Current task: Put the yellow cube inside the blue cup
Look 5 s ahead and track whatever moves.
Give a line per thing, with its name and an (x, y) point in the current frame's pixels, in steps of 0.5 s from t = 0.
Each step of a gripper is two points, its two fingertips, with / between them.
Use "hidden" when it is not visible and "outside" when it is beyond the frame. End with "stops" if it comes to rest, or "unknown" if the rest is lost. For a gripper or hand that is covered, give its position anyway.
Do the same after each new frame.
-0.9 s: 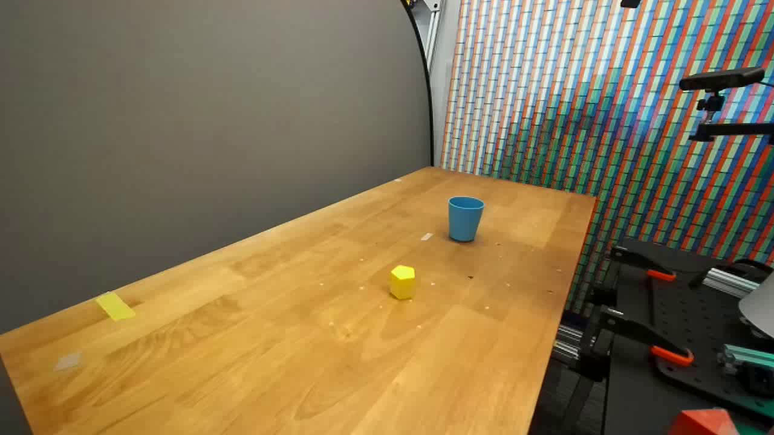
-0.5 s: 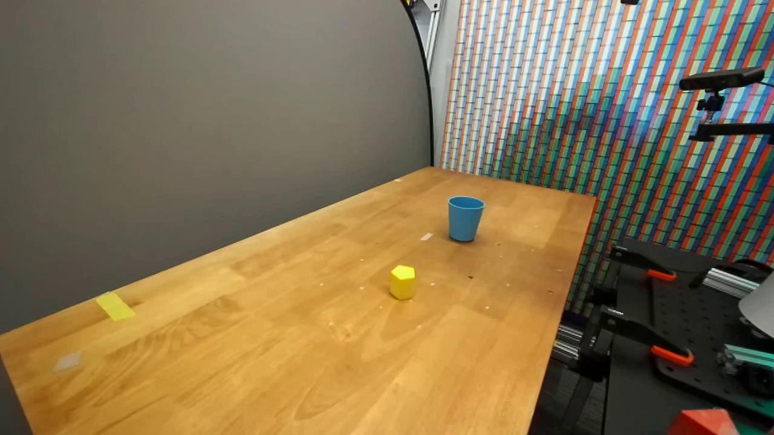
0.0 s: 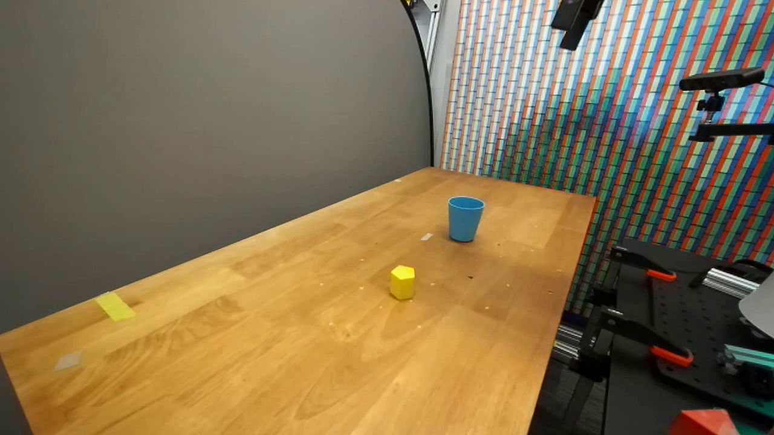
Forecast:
yellow block: (403, 283) (403, 283) (403, 283) (403, 283) (403, 283) (405, 281) (415, 273) (424, 220) (446, 164) (468, 170) (470, 183)
gripper: (566, 49)/(559, 32) (496, 148)/(486, 151) (450, 202)/(435, 220) (429, 229)/(412, 257) (422, 260)/(402, 290) (412, 265)/(390, 292) (413, 278)/(401, 290) (425, 228)/(413, 238) (450, 158)/(436, 166) (475, 171)/(460, 178) (473, 186)/(458, 193)

